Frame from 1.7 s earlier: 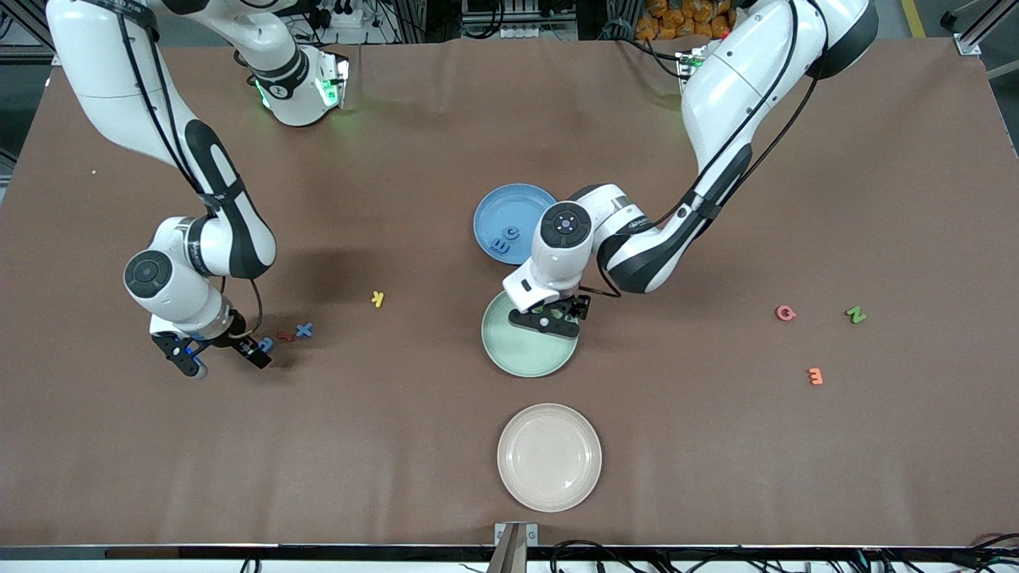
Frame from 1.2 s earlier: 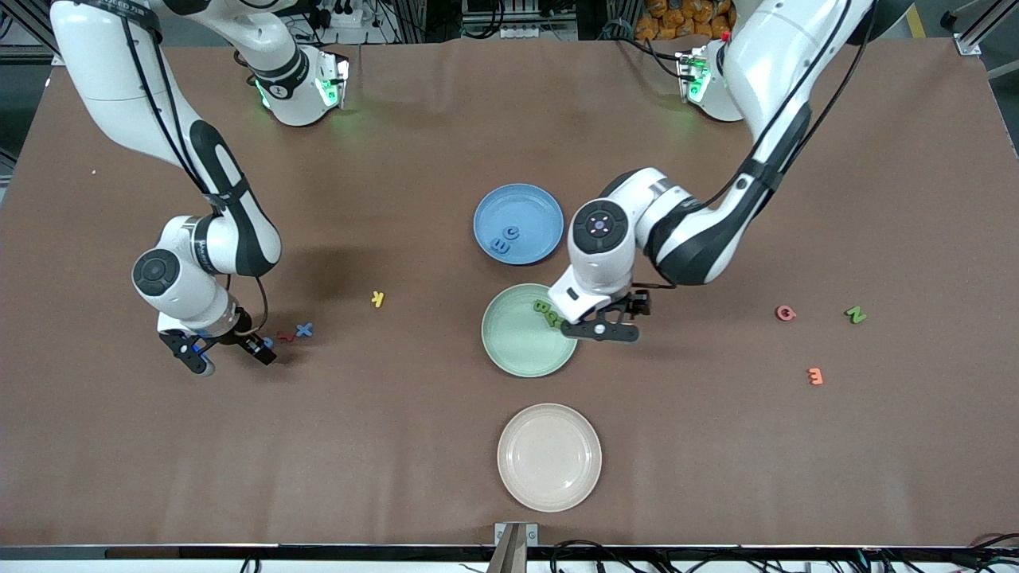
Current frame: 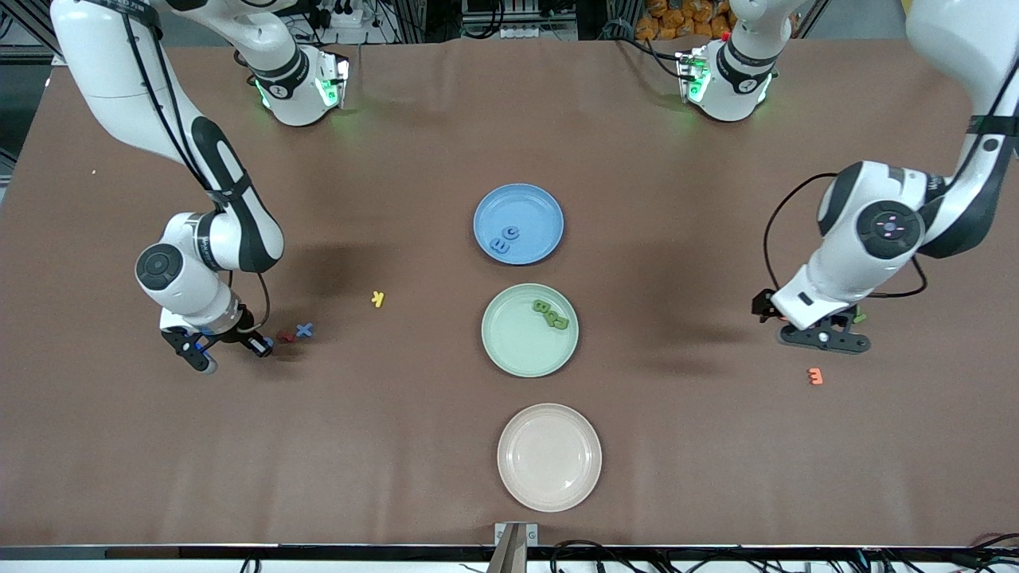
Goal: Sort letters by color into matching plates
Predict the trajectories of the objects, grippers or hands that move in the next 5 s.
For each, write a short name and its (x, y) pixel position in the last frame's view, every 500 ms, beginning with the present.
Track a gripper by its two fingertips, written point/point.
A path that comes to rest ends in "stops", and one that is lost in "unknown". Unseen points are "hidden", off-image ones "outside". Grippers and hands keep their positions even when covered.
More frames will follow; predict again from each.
small rounded blue letter: (266, 344) hidden hidden hidden hidden hidden hidden hidden hidden (497, 245) (497, 245)
robot's left gripper: (764, 319)/(815, 326) (797, 314)/(847, 325) (796, 314)/(846, 326) (806, 313)/(856, 324) (831, 303)/(880, 315) (848, 293)/(895, 303) (852, 292)/(894, 303) (856, 293)/(893, 312) (851, 293)/(879, 313) (845, 294)/(871, 314) (847, 301)/(872, 321)
robot's right gripper: (260, 345)/(267, 352) (269, 354)/(279, 358) (292, 352)/(304, 354) (360, 332)/(372, 333) (429, 300)/(441, 299) (479, 261)/(491, 257) (496, 239)/(509, 234) (476, 244)/(513, 231) (417, 263)/(463, 257) (334, 311)/(384, 316) (287, 323)/(327, 351)

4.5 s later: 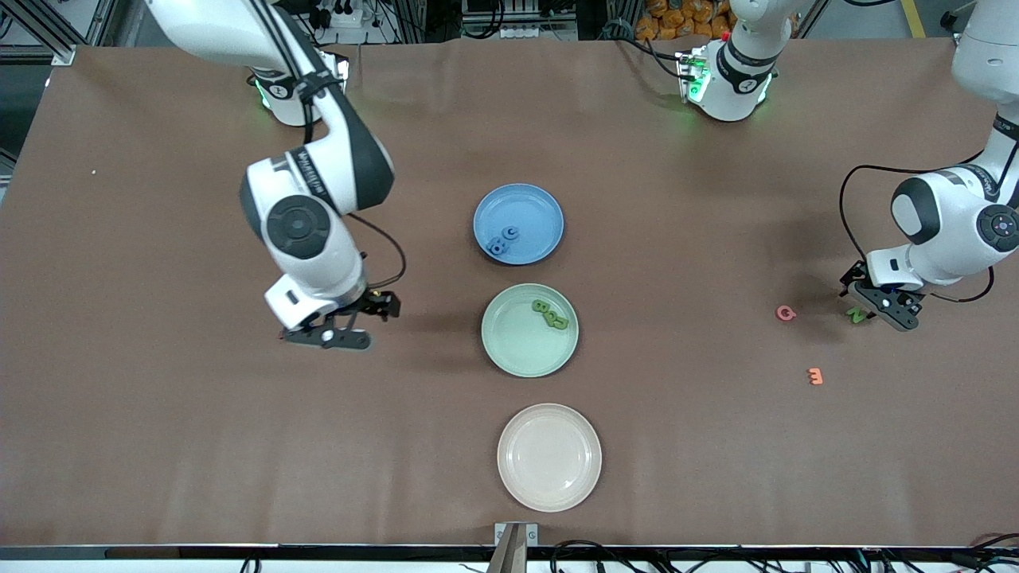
green letter N: (855, 315) (855, 315) (855, 315) (854, 316) (849, 329) (807, 334) (735, 332) (653, 328) hidden hidden hidden
robot's left gripper: (845, 294)/(871, 314) (847, 300)/(872, 321) (847, 303)/(868, 321) (851, 309)/(864, 319) (844, 325)/(857, 336) (807, 328)/(820, 339) (723, 326)/(737, 336) (643, 319)/(657, 327) (575, 311)/(590, 317) (554, 321)/(569, 326) (539, 325)/(560, 332)
robot's right gripper: (335, 310)/(385, 315) (288, 323)/(327, 351) (259, 322)/(267, 370) (263, 342)/(258, 388) (278, 331)/(271, 373) (299, 319)/(292, 360) (306, 312)/(301, 350) (307, 313)/(302, 350) (309, 325)/(306, 345) stops

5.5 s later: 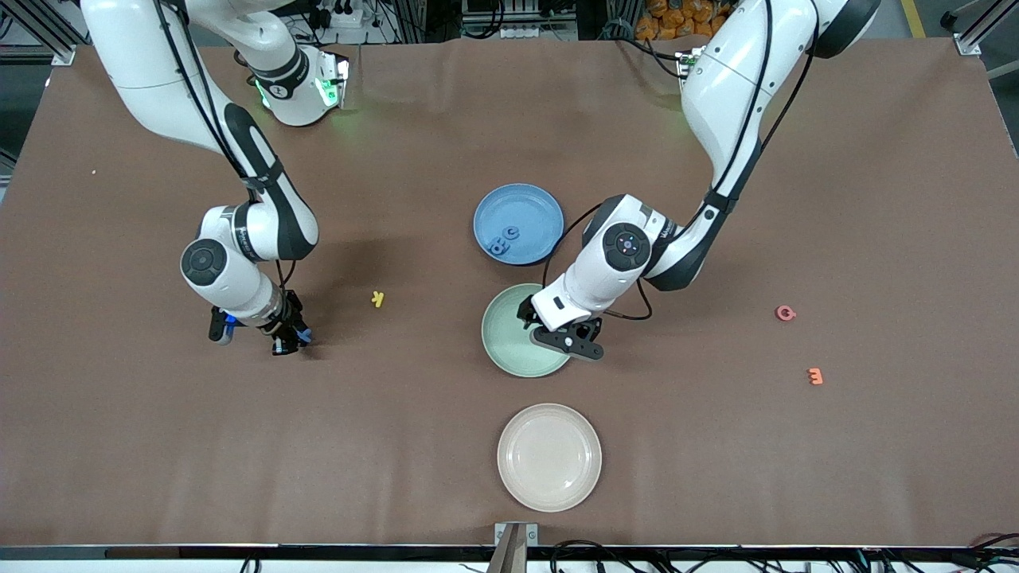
blue letter X: (304, 334) (307, 336) (320, 339) (339, 341) hidden hidden hidden hidden hidden hidden (495, 228)
robot's left gripper: (526, 326)/(567, 339) (554, 340)/(599, 352) (623, 340)/(671, 347) (710, 321)/(763, 322) (789, 288)/(846, 284) (863, 253)/(924, 243) (872, 198)/(938, 189) (881, 194)/(946, 184) (875, 194)/(939, 185) (873, 194)/(939, 189) (884, 192)/(955, 187)
robot's right gripper: (303, 329)/(302, 344) (303, 331)/(303, 343) (315, 336)/(318, 347) (340, 336)/(349, 343) (372, 319)/(385, 321) (424, 294)/(437, 292) (474, 256)/(486, 251) (499, 223)/(511, 216) (487, 229)/(520, 210) (455, 247)/(492, 231) (386, 296)/(429, 287)

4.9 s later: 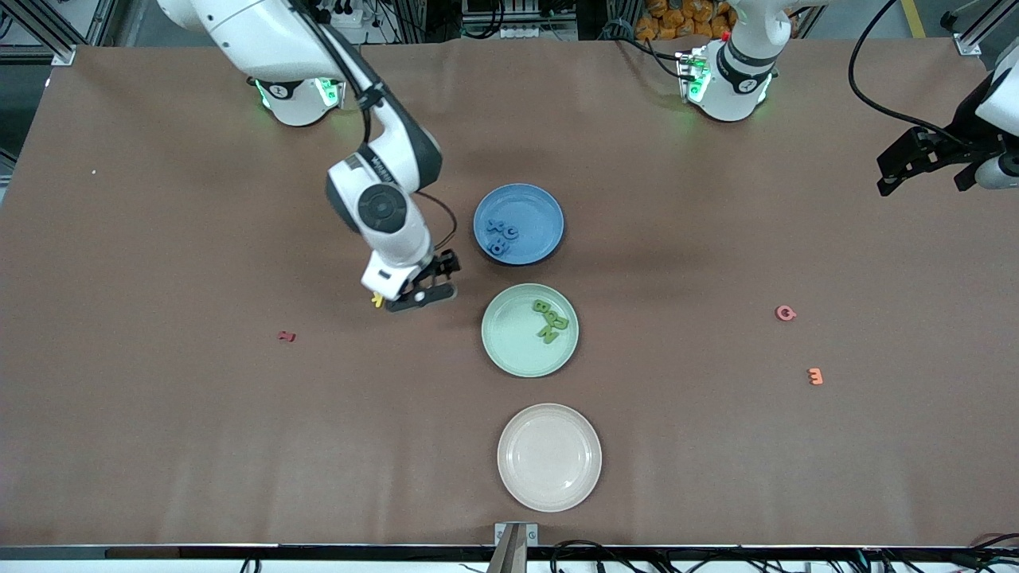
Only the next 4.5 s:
robot's left gripper: (882, 192)/(953, 187) (885, 192)/(955, 187) (882, 192)/(953, 186) (879, 188)/(949, 183) (875, 186)/(945, 182) (864, 178)/(933, 174) (857, 176)/(924, 173) (861, 175)/(930, 172) stops
robot's right gripper: (408, 284)/(449, 273) (322, 327)/(367, 321) (228, 352)/(277, 349) (161, 360)/(217, 358) (111, 290)/(173, 289) (66, 229)/(134, 229) (16, 180)/(89, 182) (3, 196)/(76, 201) (53, 234)/(118, 240) (39, 229)/(106, 236)

